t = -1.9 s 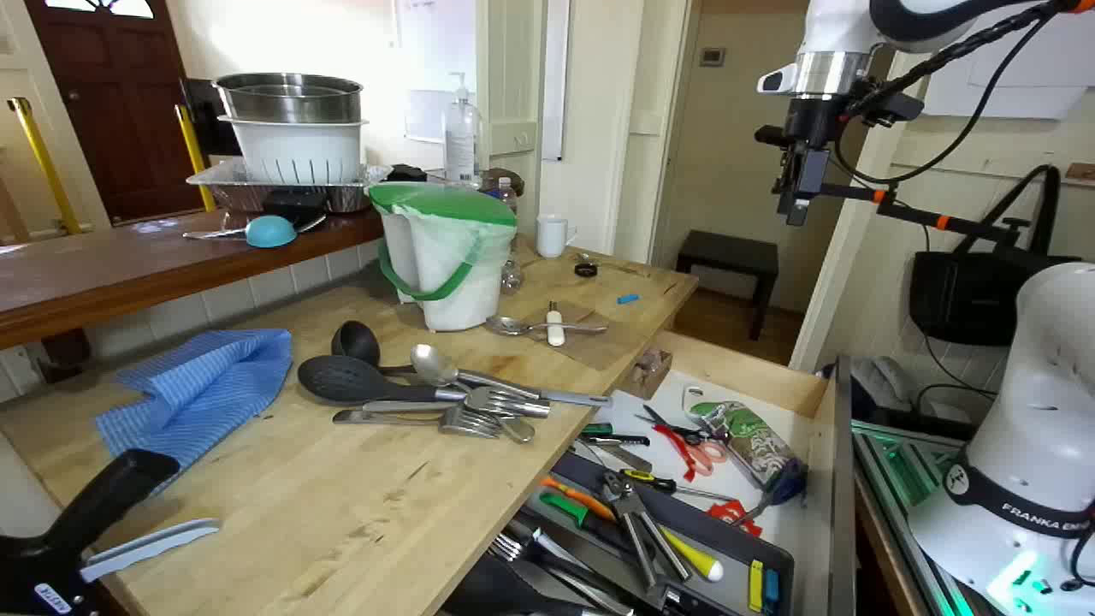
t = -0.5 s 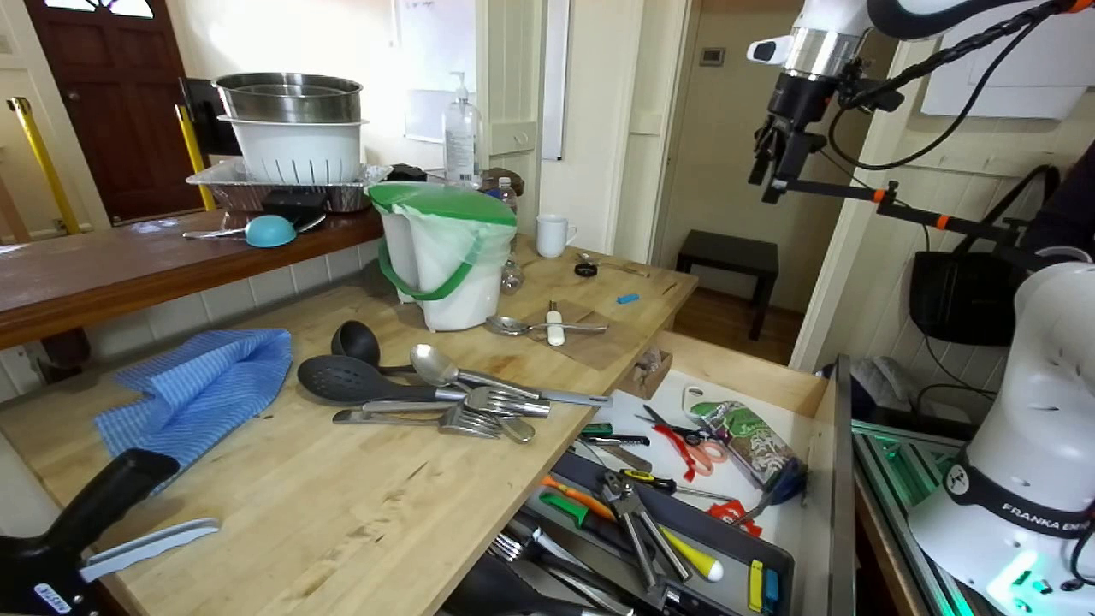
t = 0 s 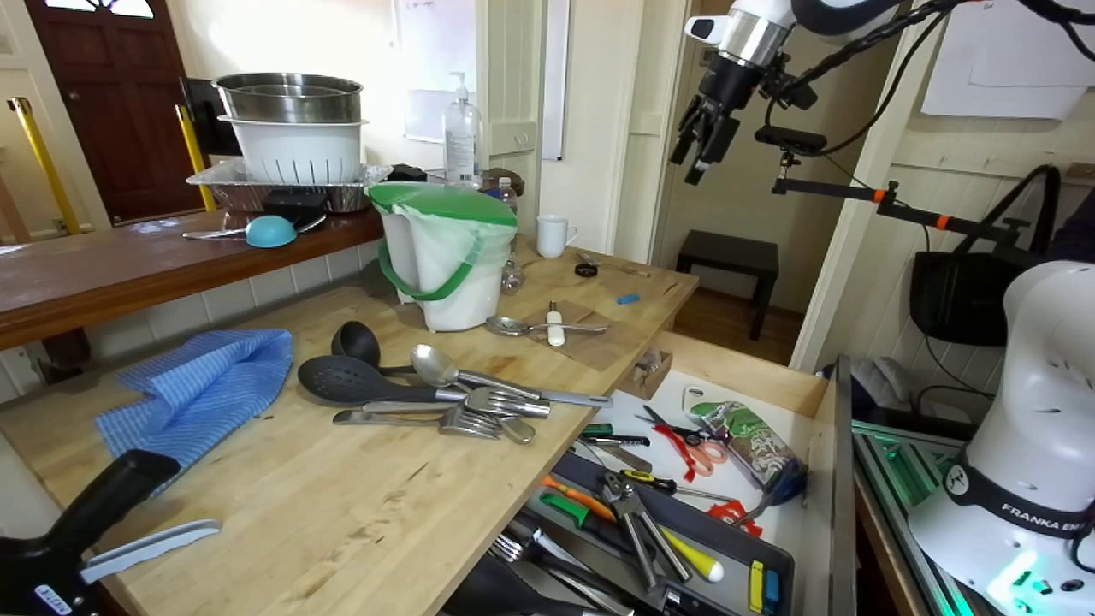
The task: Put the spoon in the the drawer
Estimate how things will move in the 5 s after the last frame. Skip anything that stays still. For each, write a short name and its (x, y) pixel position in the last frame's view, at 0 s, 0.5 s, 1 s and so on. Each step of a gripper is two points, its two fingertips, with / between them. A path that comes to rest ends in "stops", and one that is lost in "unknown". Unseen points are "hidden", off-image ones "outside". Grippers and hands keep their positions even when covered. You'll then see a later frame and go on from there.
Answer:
gripper: (676, 164)/(691, 183) (679, 160)/(692, 180) (642, 196)/(661, 211) (591, 238)/(606, 255) (585, 248)/(594, 265) (585, 271)/(586, 287) (584, 302)/(580, 318) (573, 315)/(569, 329) (564, 323)/(563, 332) (563, 326)/(563, 329) (561, 319)/(563, 322)

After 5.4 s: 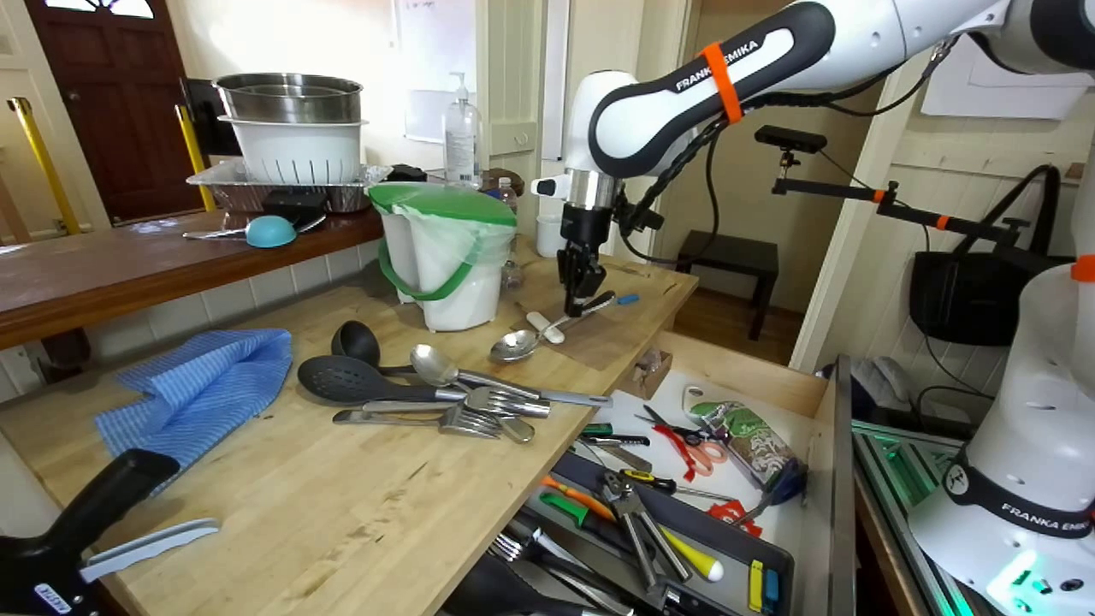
slotted metal spoon: (546, 330) (558, 335) (562, 344) stops
gripper: (573, 313)/(576, 316) (583, 312)/(588, 315) (588, 327)/(593, 330) (589, 342)/(593, 344) (576, 338)/(585, 344) (563, 330)/(584, 341) (571, 337)/(593, 344) (572, 336)/(586, 346) (562, 338)/(571, 349) (559, 346)/(565, 354) (561, 351)/(564, 354)

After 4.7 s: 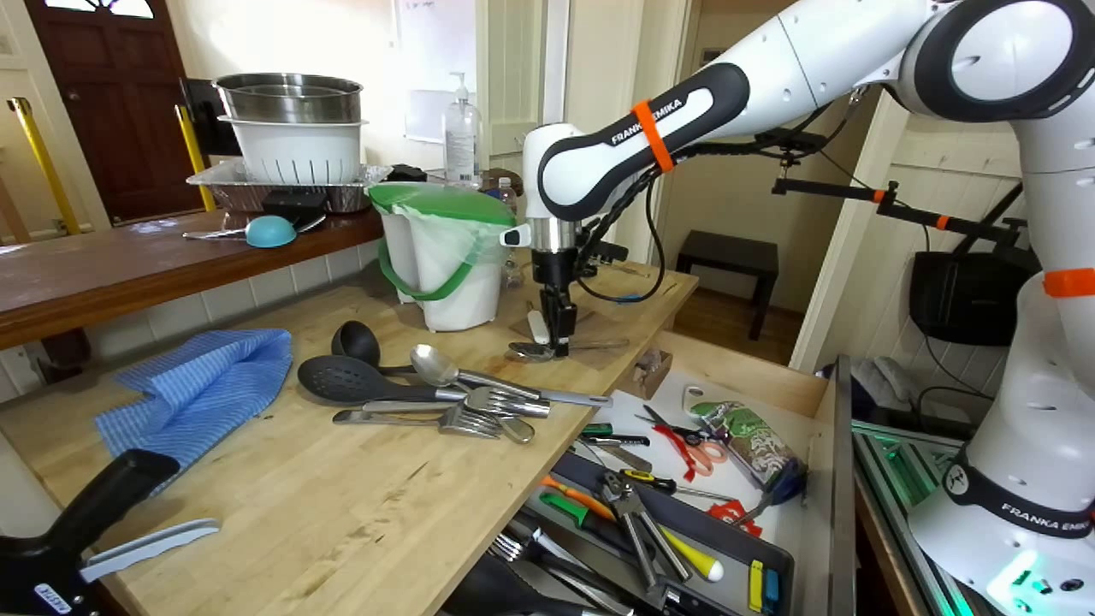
slotted metal spoon: (561, 349) (563, 349) (566, 336) (569, 351) (574, 401) (597, 429) (627, 446) (658, 464) (641, 525) (611, 598) (584, 610)
gripper: (559, 348)/(564, 355) (562, 351)/(564, 353) (564, 336)/(566, 338) (572, 350)/(575, 352) (573, 402)/(577, 404) (642, 410)/(647, 411) (665, 393)/(670, 393) (671, 439)/(676, 440) (668, 587)/(672, 592) outside (604, 597)/(605, 604)

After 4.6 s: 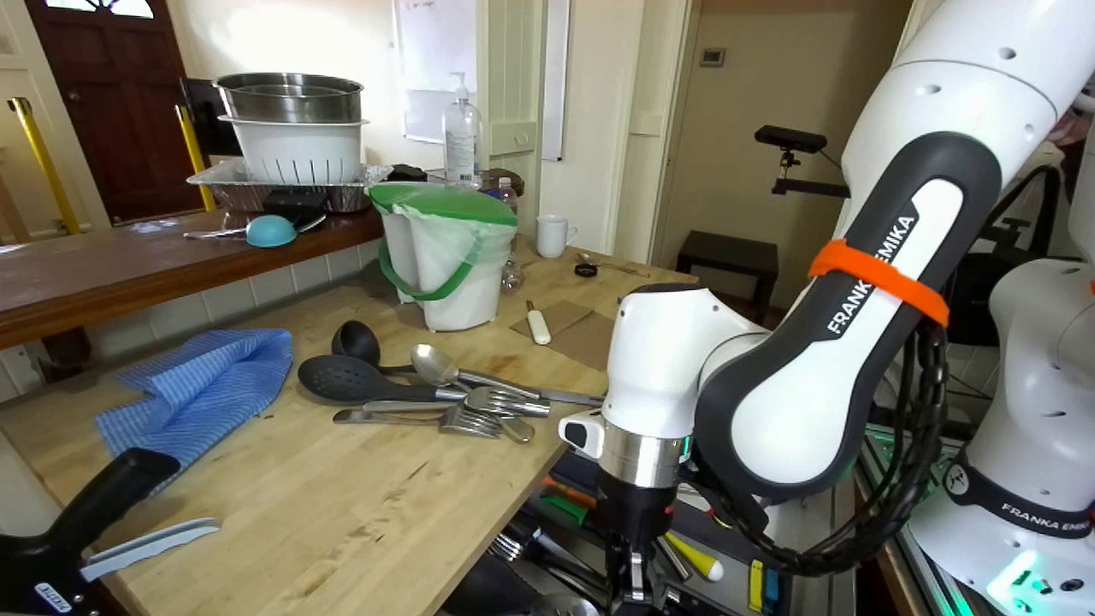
slotted metal spoon: (606, 613) (579, 610) (552, 606) (533, 605) (547, 611) (560, 608) (577, 600) (557, 598) (531, 603) (509, 611) (501, 614)
gripper: outside (603, 598)/(604, 605) (562, 590)/(561, 595) outside outside outside outside (571, 612)/(567, 614) outside outside outside

